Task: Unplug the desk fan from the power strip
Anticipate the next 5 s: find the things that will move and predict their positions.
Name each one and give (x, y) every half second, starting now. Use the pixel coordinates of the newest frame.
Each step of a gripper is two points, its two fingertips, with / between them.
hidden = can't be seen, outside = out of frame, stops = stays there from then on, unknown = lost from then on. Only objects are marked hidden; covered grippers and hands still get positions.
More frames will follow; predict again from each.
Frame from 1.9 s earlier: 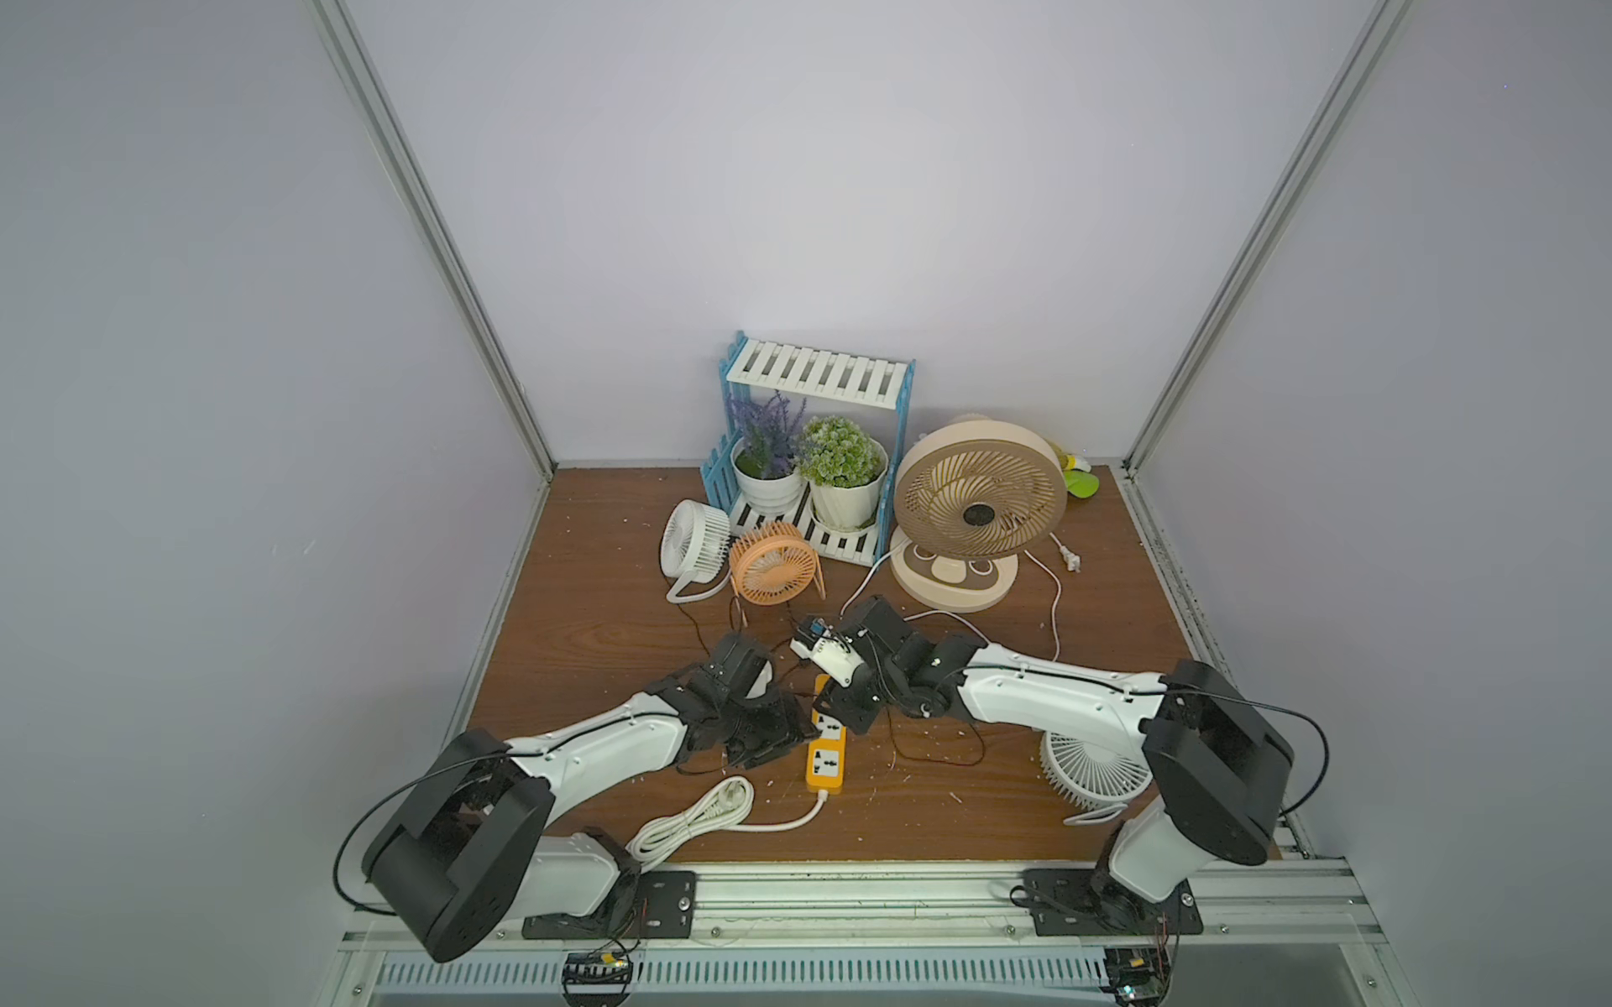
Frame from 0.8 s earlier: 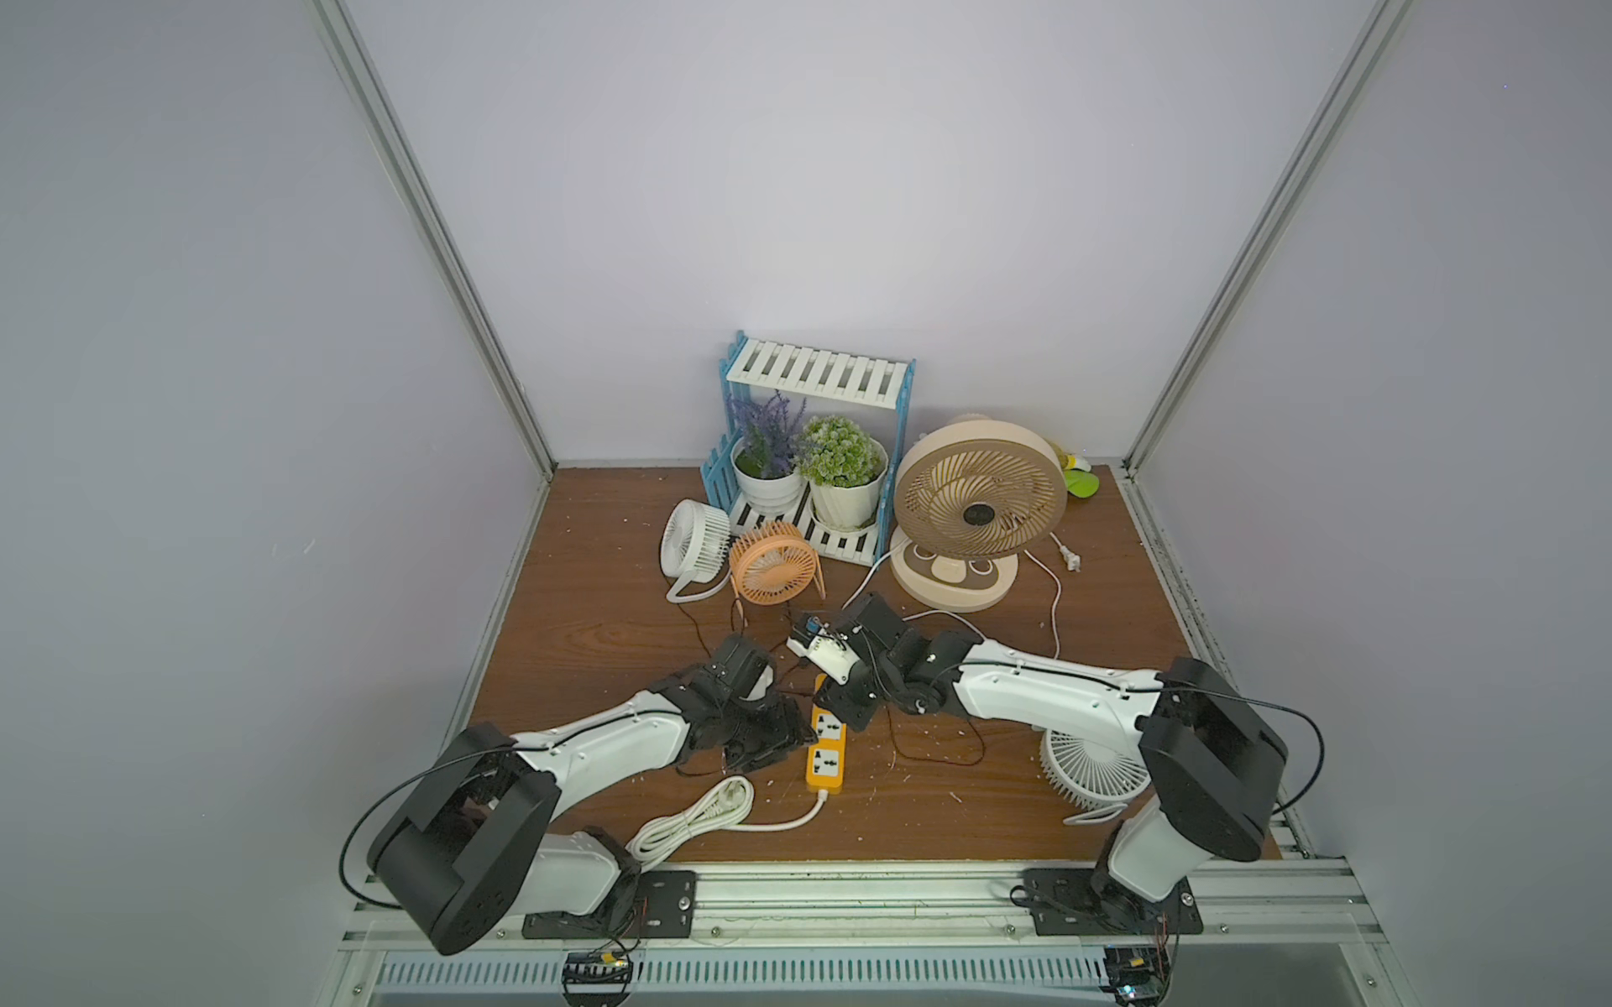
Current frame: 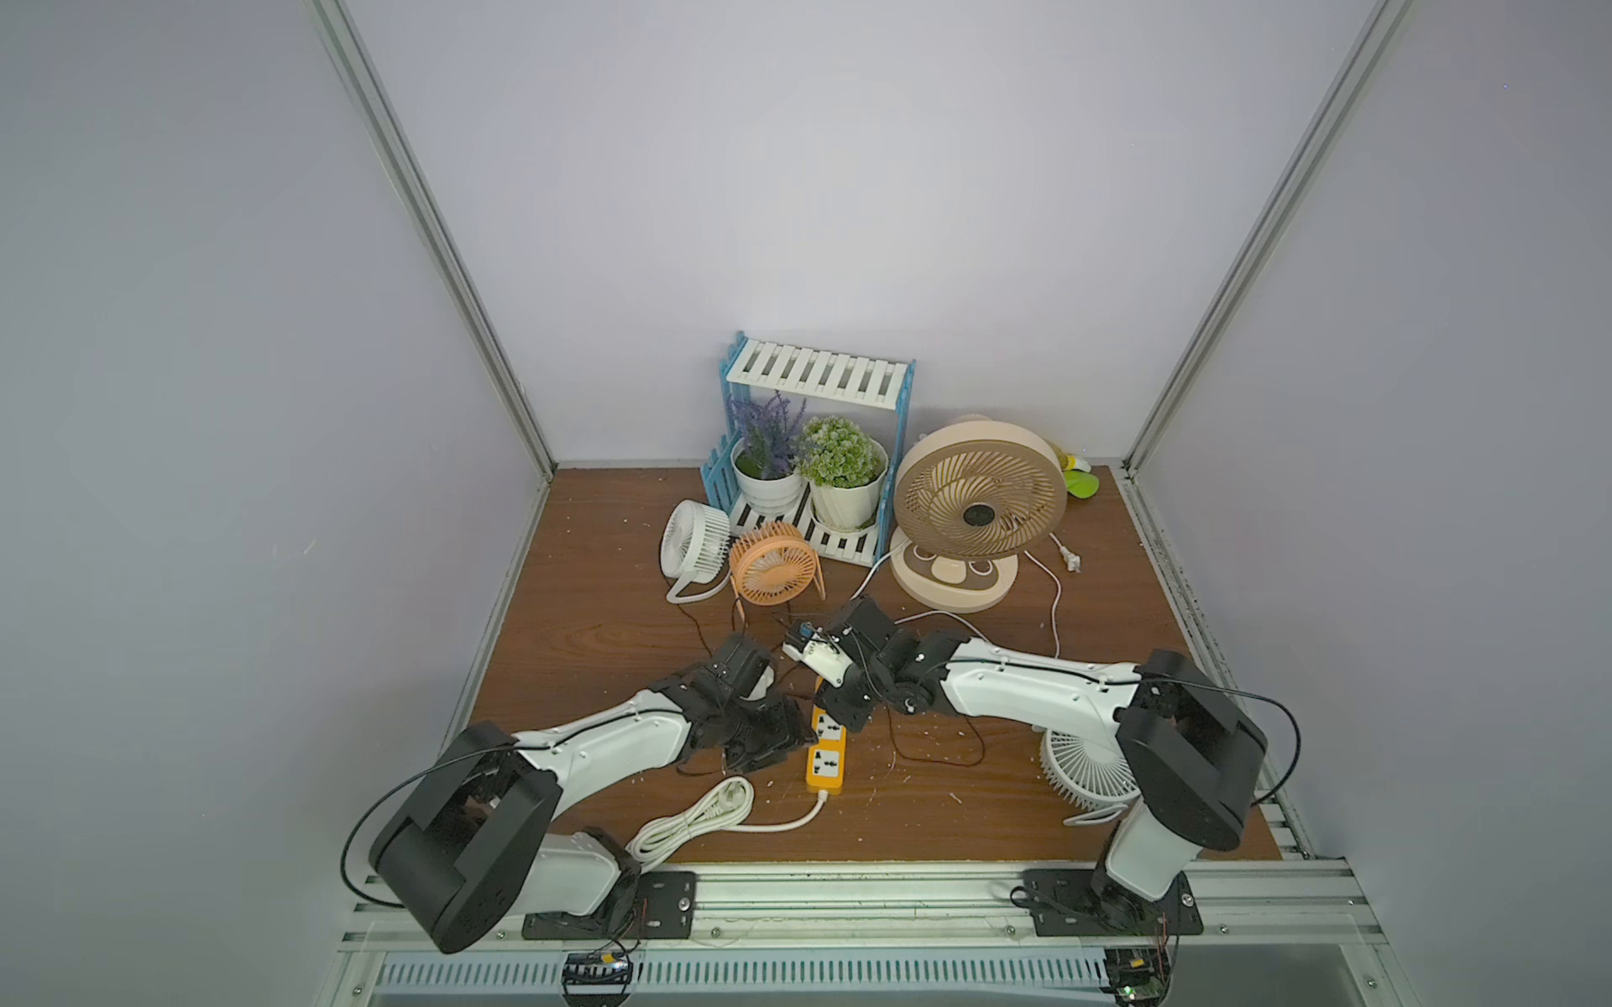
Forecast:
black fan plug: hidden hidden hidden hidden (791, 687) (763, 670) (743, 673) (697, 668) (663, 656) (634, 680) (620, 701)
left gripper: (816, 738)/(811, 715) (816, 738)/(811, 715) (816, 738)/(811, 715) (819, 738)/(811, 715) (788, 707)/(793, 687) (761, 672)/(763, 655) (736, 673)/(741, 654) (671, 668)/(675, 647) (630, 654)/(633, 635) (599, 581)/(606, 559) (611, 558)/(621, 537)
right gripper: (839, 725)/(814, 700) (841, 725)/(815, 700) (841, 725)/(816, 700) (844, 717)/(819, 692) (844, 712)/(819, 687) (829, 725)/(801, 695) (826, 729)/(796, 695) (840, 717)/(812, 681) (857, 710)/(830, 670) (875, 705)/(855, 663) (870, 688)/(852, 646)

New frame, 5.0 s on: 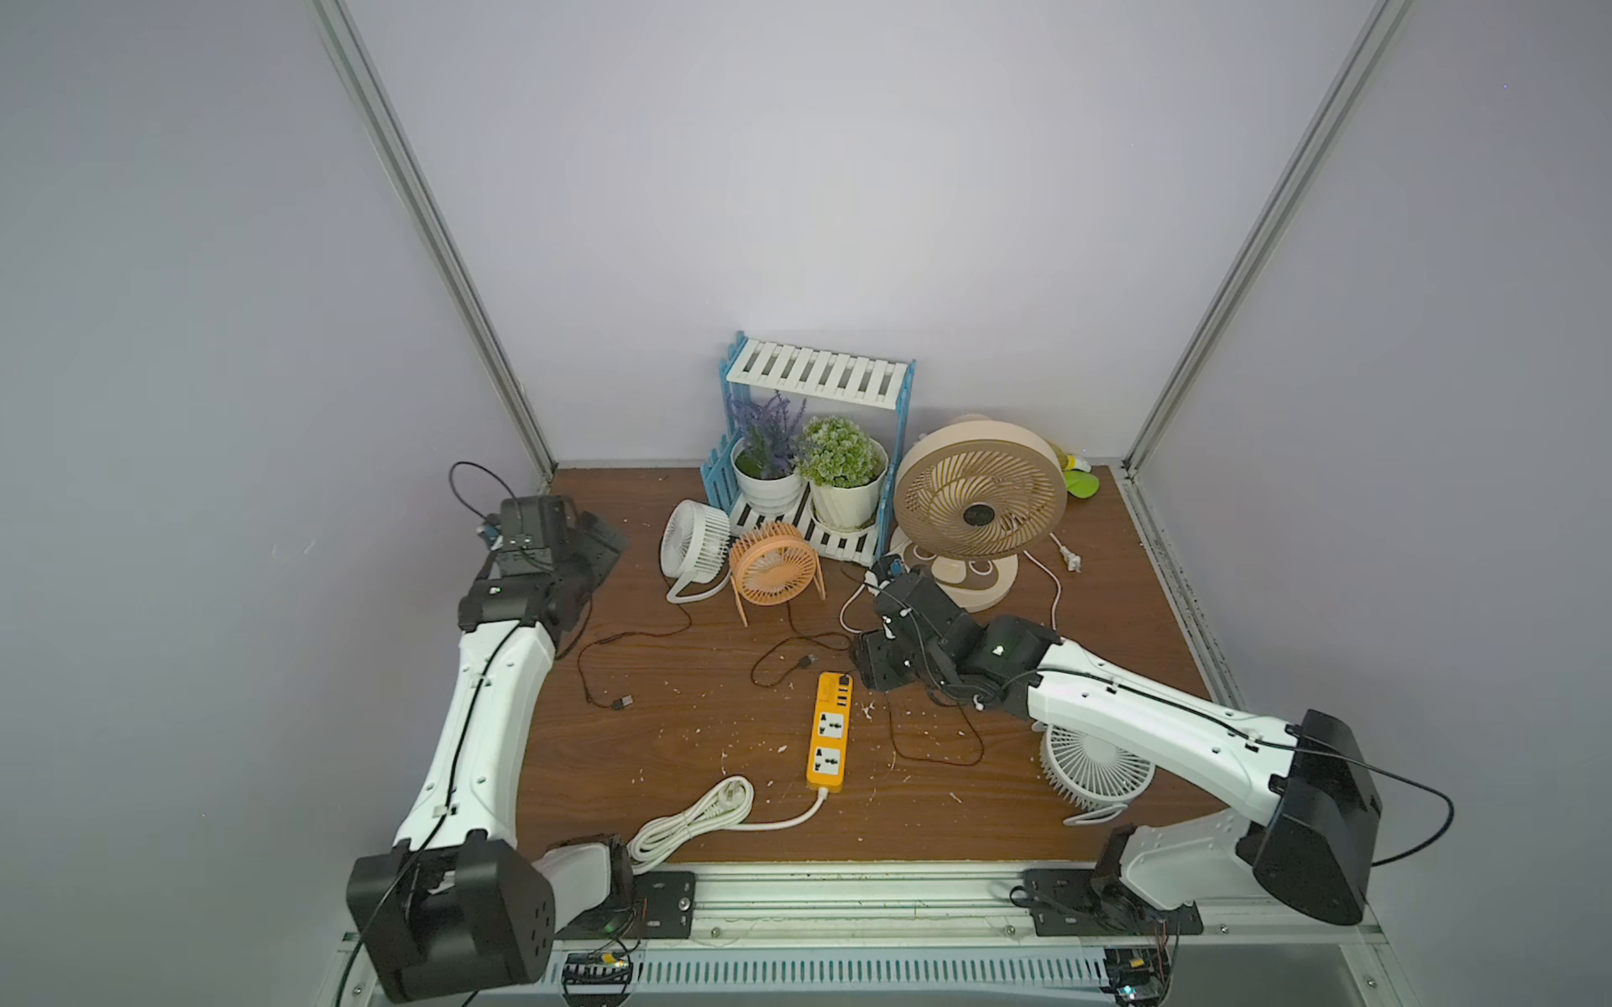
black fan plug: hidden hidden (851, 690) (851, 690) (853, 688) (854, 687) (859, 682) (862, 682) (879, 683) (955, 686) (983, 686)
left gripper: (612, 556)/(622, 536) (793, 685)/(788, 662) (816, 698)/(809, 673) (825, 702)/(816, 677) (826, 701)/(816, 676) (826, 705)/(814, 677) (826, 712)/(811, 677) (826, 713)/(811, 677) (831, 713)/(814, 678) (829, 683)/(816, 656) (823, 667)/(812, 643)
right gripper: (869, 687)/(851, 644) (859, 687)/(844, 657) (857, 693)/(840, 674) (856, 695)/(839, 680) (858, 693)/(842, 680) (859, 692)/(844, 680) (867, 685)/(852, 672) (870, 684)/(854, 671) (884, 682)/(857, 651) (964, 714)/(951, 677) (998, 708)/(990, 671)

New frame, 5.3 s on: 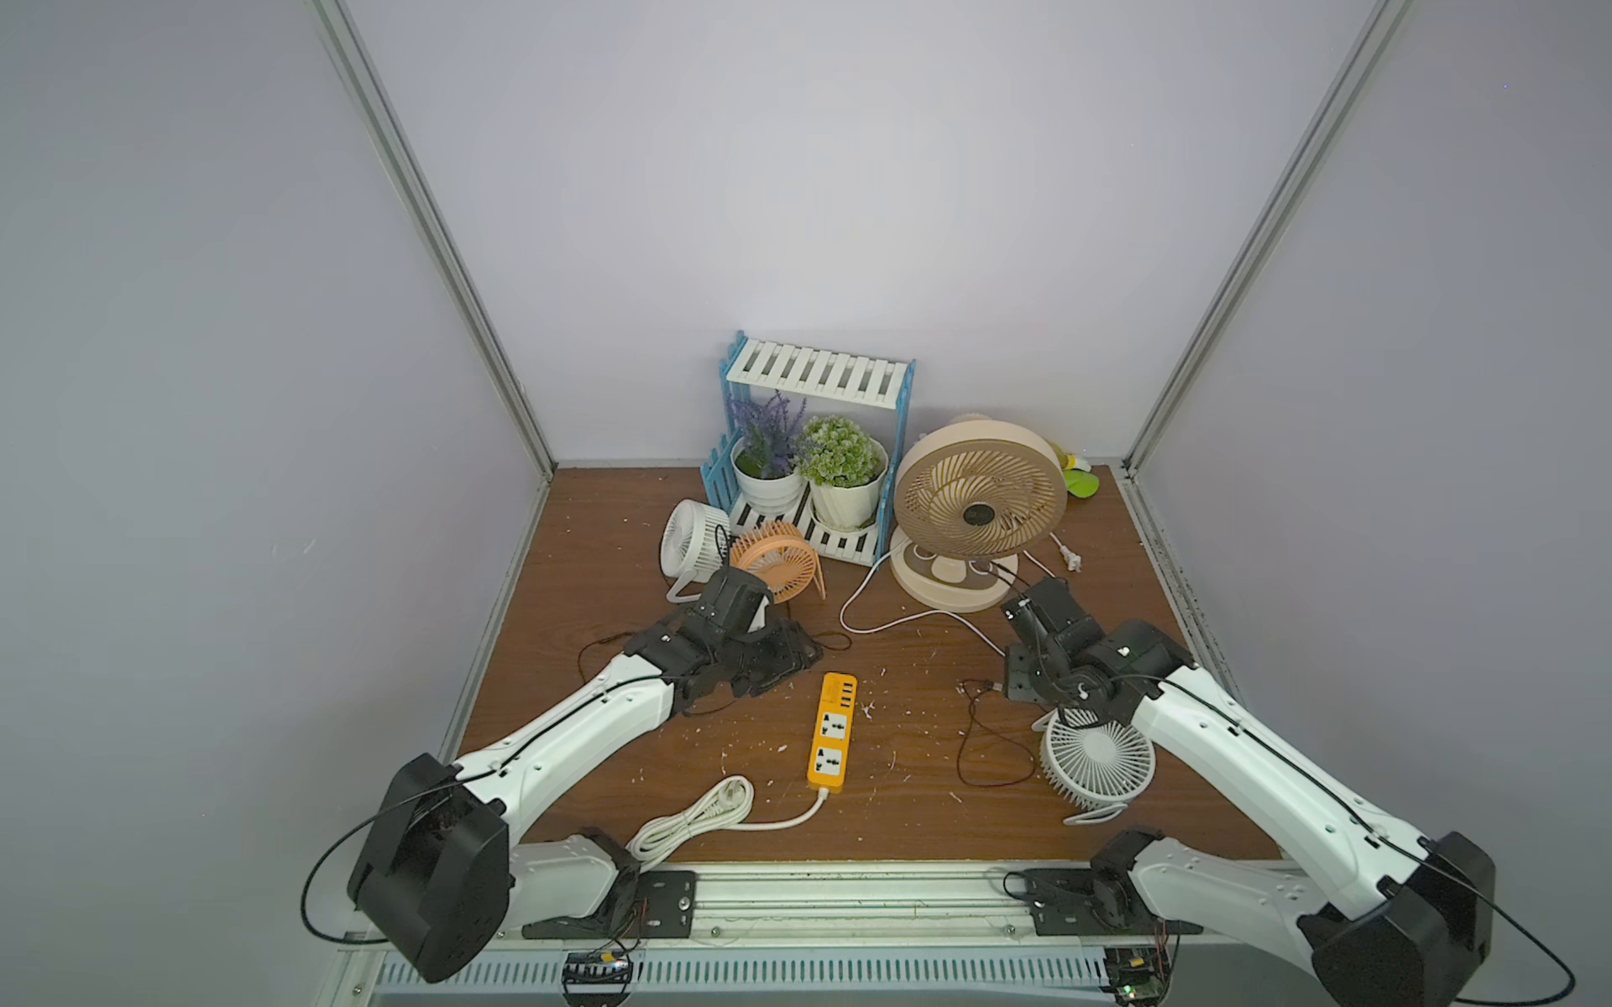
small white desk fan: (1096, 763) (1098, 760) (1116, 750) (1139, 739) (1150, 738) (1161, 739) (1173, 742) stops
left gripper: (819, 660)/(809, 637) (814, 663)/(804, 641) (805, 663)/(795, 641) (792, 662)/(782, 639) (781, 662)/(772, 639) (776, 662)/(768, 639) (771, 661)/(763, 638) (741, 656)/(730, 633) (704, 653)/(690, 628) (695, 656)/(683, 631) (684, 655)/(676, 626)
right gripper: (1012, 700)/(1005, 662) (993, 766)/(979, 725) (1024, 762)/(1011, 726) (1055, 740)/(1046, 712) (1068, 728)/(1059, 702) (1061, 723)/(1057, 694) (1050, 708)/(1050, 675) (1026, 670)/(1025, 635) (1004, 638)/(999, 603) (1011, 648)/(1006, 616) (1012, 634)/(1010, 604)

